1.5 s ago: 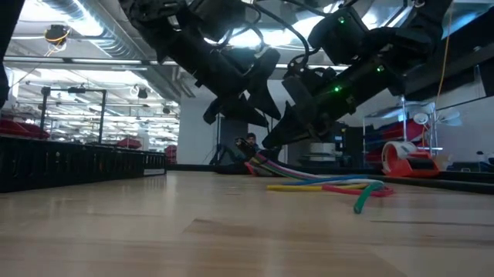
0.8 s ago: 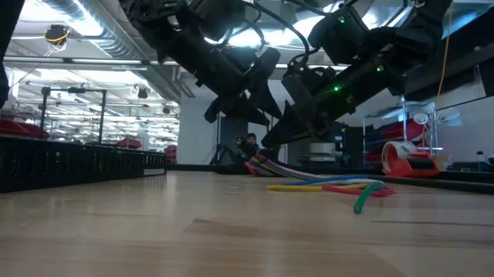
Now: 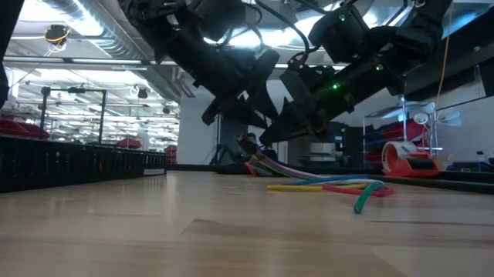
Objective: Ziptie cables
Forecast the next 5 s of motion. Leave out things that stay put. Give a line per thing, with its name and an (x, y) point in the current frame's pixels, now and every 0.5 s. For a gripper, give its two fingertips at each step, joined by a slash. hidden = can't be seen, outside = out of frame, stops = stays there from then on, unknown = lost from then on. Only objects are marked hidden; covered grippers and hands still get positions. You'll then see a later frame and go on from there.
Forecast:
black zip tie: (265, 131) (264, 130) (264, 130) (263, 126) (260, 146) (254, 138) (243, 138) (241, 143) (244, 146) (247, 133) (249, 116)
robot's left gripper: (269, 126)/(279, 120) (248, 110)/(258, 104) (266, 128)/(276, 121) (276, 122)/(276, 122) (270, 61)/(270, 61) (233, 78)/(237, 74) (217, 107)/(223, 100) (227, 134)/(235, 125) (240, 157)/(250, 152) (257, 146)/(257, 146) (259, 104)/(259, 104)
robot's right gripper: (261, 140)/(261, 140) (261, 139)/(261, 140) (261, 138)/(261, 139) (260, 137)/(260, 137) (256, 183)/(256, 184) (251, 164)/(251, 164) (259, 154)/(264, 158) (283, 127)/(284, 127) (292, 123)/(289, 124) (293, 117)/(291, 124) (256, 125)/(262, 128)

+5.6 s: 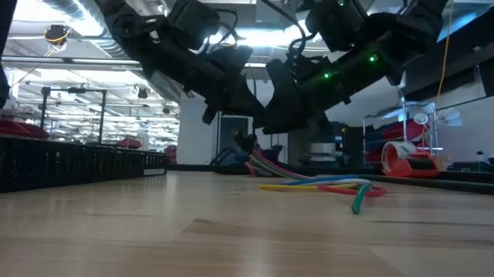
black zip tie: (255, 115) (255, 116) (256, 118) (257, 120) (258, 122) (257, 124) (254, 127) (252, 129) (255, 129) (259, 132) (279, 145)
robot's left gripper: (267, 114)/(267, 114) (268, 113)/(268, 113) (278, 69)/(278, 69) (232, 108)/(233, 103) (254, 150)/(258, 145) (262, 156)/(262, 156) (261, 104)/(261, 104) (233, 103)/(237, 95) (204, 121)/(208, 111) (238, 172)/(246, 171) (258, 170)/(269, 165)
robot's right gripper: (254, 125)/(263, 132) (245, 130)/(252, 135) (252, 174)/(253, 175) (249, 169)/(249, 169) (248, 168)/(249, 168) (246, 164)/(248, 165) (240, 170)/(242, 171) (256, 130)/(264, 133) (295, 110)/(295, 112) (314, 129)/(311, 128) (319, 131)/(311, 129)

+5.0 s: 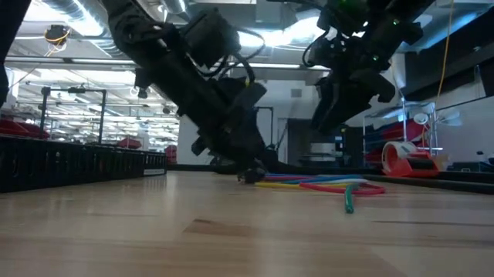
bundle of multicolored cables: (309, 183) (275, 162) (242, 140) (214, 129) (193, 134) (173, 139) (165, 138) (170, 125) (152, 110) (140, 119) (127, 129)
black zip tie: (279, 145) (247, 98) (215, 51) (189, 26) (170, 33) (151, 40) (142, 40) (145, 31) (131, 36) (114, 48) (97, 61)
robot's left gripper: (258, 170)/(269, 165) (244, 192)/(246, 192) (210, 61)/(213, 58) (181, 57)/(184, 55) (165, 37)/(168, 33) (120, 56)/(125, 53) (104, 86)/(109, 84) (127, 63)/(132, 59) (88, 80)/(94, 77) (62, 103)/(68, 102) (46, 115)/(52, 114)
robot's right gripper: (319, 131)/(311, 129) (311, 123)/(309, 127) (279, 85)/(277, 93) (248, 42)/(244, 56) (211, 113)/(221, 119) (174, 92)/(182, 98) (165, 92)/(170, 106) (140, 109)/(151, 116) (139, 104)/(150, 109) (137, 112)/(148, 117) (138, 116)/(148, 120)

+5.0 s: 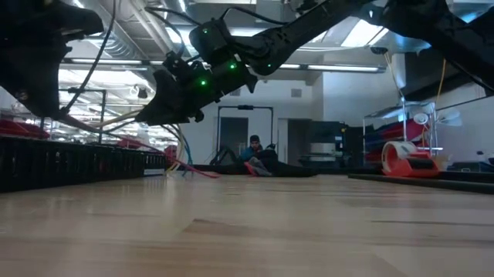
bundle of multicolored cables: (127, 129) (121, 142) (120, 147) (121, 148) (123, 149) (160, 152) (222, 155) (261, 157) stops
black zip tie: (97, 61) (79, 86) (67, 98) (69, 99) (75, 97) (91, 96) (116, 90) (144, 86) (143, 92) stops
black slotted cable tray: (77, 163) (76, 163) (74, 164) (72, 164) (70, 165) (101, 165) (147, 165) (170, 164) stops
robot's left gripper: (46, 115)/(52, 114) (24, 133)/(30, 132) (17, 146)/(29, 144) (4, 103)/(34, 88) (9, 151)/(32, 146) (37, 169)/(36, 170) (86, 168)/(80, 170) (134, 132)/(112, 139) (166, 84)/(160, 76) (148, 77)/(150, 63) (125, 131)/(121, 130)
robot's right gripper: (138, 116)/(148, 120) (142, 126)/(152, 131) (142, 126)/(152, 131) (148, 108)/(156, 113) (198, 94)/(201, 101) (235, 92)/(233, 98) (284, 33)/(277, 41) (299, 22)/(290, 31) outside/(288, 9) outside/(329, 5) (328, 25)/(324, 39)

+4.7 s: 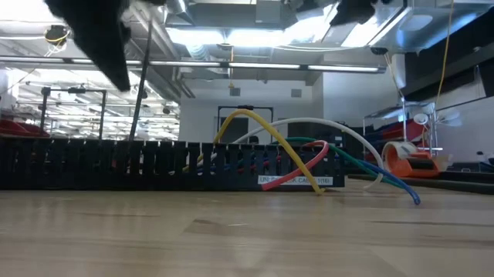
bundle of multicolored cables: (259, 157) (259, 157) (260, 156) (228, 149) (160, 153) (131, 156) (110, 159) (89, 161) stops
black zip tie: (141, 91) (141, 91) (147, 85) (122, 72) (71, 73) hidden hidden hidden hidden hidden hidden
black slotted cable tray: (169, 165) (170, 165) (173, 166) (159, 165) (126, 165) (118, 165) stops
robot's left gripper: (127, 91)/(124, 82) (135, 140)/(134, 139) (147, 138)/(147, 138) (112, 98)/(112, 98) (31, 105)/(31, 105) outside outside outside outside outside outside
robot's right gripper: (338, 10)/(332, 24) (326, 28)/(322, 41) (326, 29)/(322, 41) (326, 31)/(323, 43) (332, 38)/(328, 49) (332, 38)/(328, 50) (331, 37)/(327, 48) (330, 35)/(327, 48) (317, 6)/(312, 26) (270, 13)/(270, 41) outside/(241, 26)

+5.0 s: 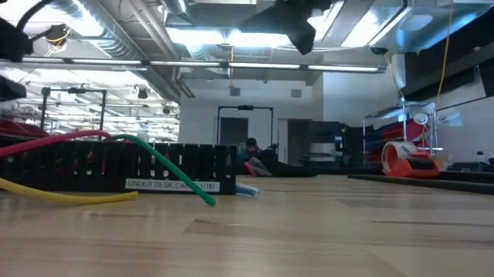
bundle of multicolored cables: (89, 161) (118, 157) (147, 152) (159, 152) stops
black zip tie: hidden hidden hidden (131, 54) (130, 55) (126, 54) (124, 53) (123, 52) stops
black slotted cable tray: (116, 167) (131, 162) (147, 157) (153, 156) (149, 155) (153, 156) stops
robot's left gripper: outside outside (91, 160)/(91, 160) (94, 158)/(94, 158) (95, 158)/(95, 158) (94, 158)/(94, 158) (95, 159)/(95, 158) (92, 159)/(91, 158) (91, 159)/(91, 159) (91, 159)/(91, 159) (84, 159)/(84, 158)
robot's right gripper: outside/(241, 26) (217, 13)/(224, 44) (223, 72)/(226, 85) (213, 113)/(232, 122) (271, 149)/(283, 143) (242, 101)/(252, 102) (239, 130)/(252, 127) (268, 142)/(275, 132) (286, 111)/(287, 106) (298, 137)/(299, 127) (309, 131)/(309, 121)

